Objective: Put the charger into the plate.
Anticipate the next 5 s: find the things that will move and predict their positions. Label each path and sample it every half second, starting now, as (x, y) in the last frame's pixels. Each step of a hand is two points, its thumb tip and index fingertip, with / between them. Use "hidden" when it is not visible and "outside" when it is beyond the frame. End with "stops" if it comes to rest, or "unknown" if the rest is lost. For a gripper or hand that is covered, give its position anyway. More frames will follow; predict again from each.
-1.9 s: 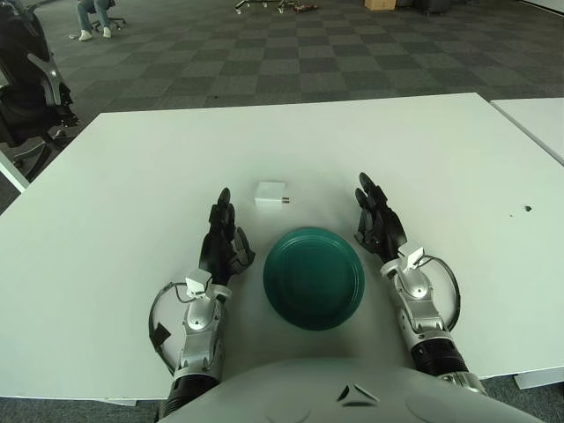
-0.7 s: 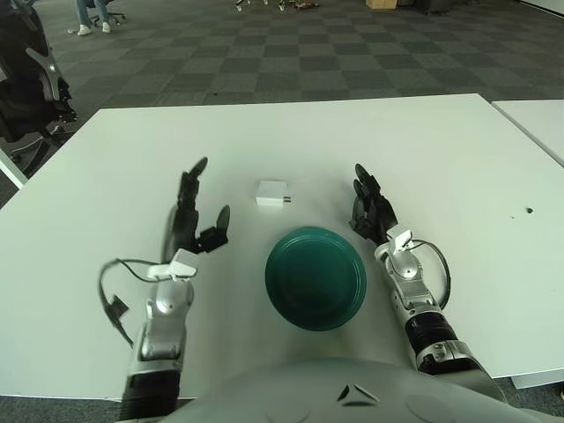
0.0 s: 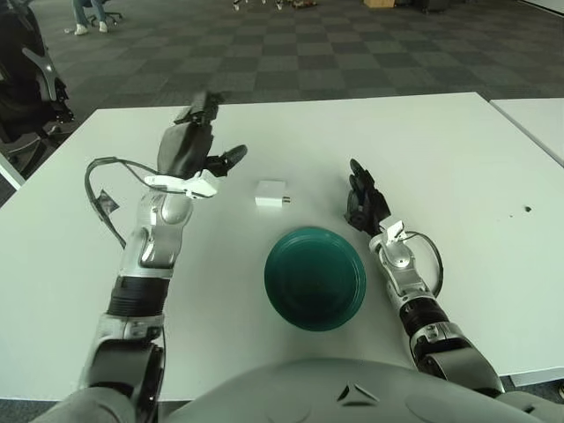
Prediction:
green plate: (316, 278) (316, 278) (314, 279) (312, 281) (309, 281) (304, 281) (299, 281) stops
left robot hand: (244, 148)/(219, 97) (262, 182)/(265, 134) (266, 190)/(273, 145) (270, 198)/(280, 156) (272, 204)/(284, 165) (273, 206)/(283, 169) (273, 208)/(282, 173) (274, 206)/(281, 176) (270, 210)/(276, 179) (266, 211)/(276, 181) (264, 211)/(274, 182)
right robot hand: (352, 192)/(352, 160) (348, 193)/(348, 161) (344, 192)/(347, 161) (339, 190)/(347, 160) (335, 190)/(345, 160) (330, 193)/(340, 162) (325, 195)/(336, 164) (326, 196)/(336, 164) (326, 196)/(331, 164) (337, 189)/(340, 161) (392, 174)/(402, 152)

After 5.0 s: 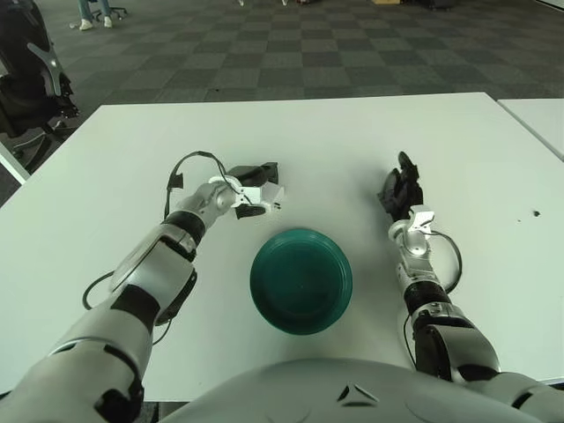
white charger: (270, 196) (270, 192) (271, 188) (281, 202) (286, 227) (300, 255) (300, 252) (299, 249) (297, 250) (297, 263) (297, 266)
left robot hand: (264, 211)/(274, 182) (266, 211)/(279, 176) (267, 211)/(284, 171) (274, 229)/(299, 184) (276, 252)/(308, 213) (284, 271)/(324, 244) (282, 266)/(323, 245) (280, 261)/(322, 246) (277, 261)/(319, 247) (276, 269)/(319, 247) (270, 263)/(320, 232)
right robot hand: (392, 174)/(402, 152) (398, 173)/(407, 152) (403, 171)/(412, 152) (403, 173)/(411, 153) (401, 172)/(410, 152) (396, 173)/(405, 152) (392, 172)/(404, 152) (388, 172)/(403, 152) stops

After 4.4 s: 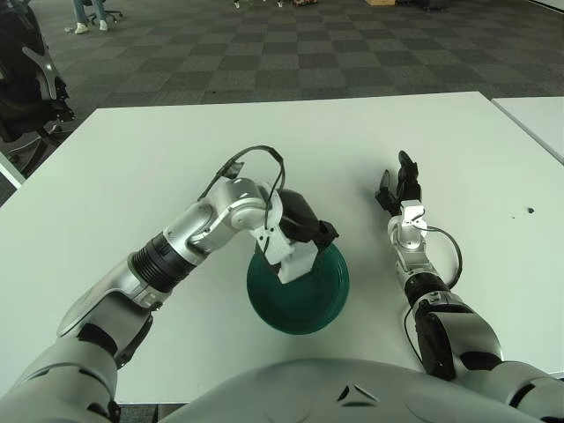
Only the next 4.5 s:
left robot hand: (277, 271)/(319, 249) (271, 264)/(320, 235) (265, 258)/(320, 220) (264, 247)/(323, 195) (276, 196)/(281, 131) (234, 167)/(241, 126) (221, 188)/(220, 158) (215, 208)/(205, 182) (222, 210)/(205, 175) (220, 205)/(202, 170)
right robot hand: (387, 170)/(402, 152) (385, 171)/(399, 152) (382, 171)/(396, 152) (380, 172)/(393, 152) (380, 173)/(393, 152) (378, 173)/(389, 151) (378, 174)/(389, 151) (377, 175)/(388, 151) (373, 178)/(384, 152) (373, 184)/(382, 157)

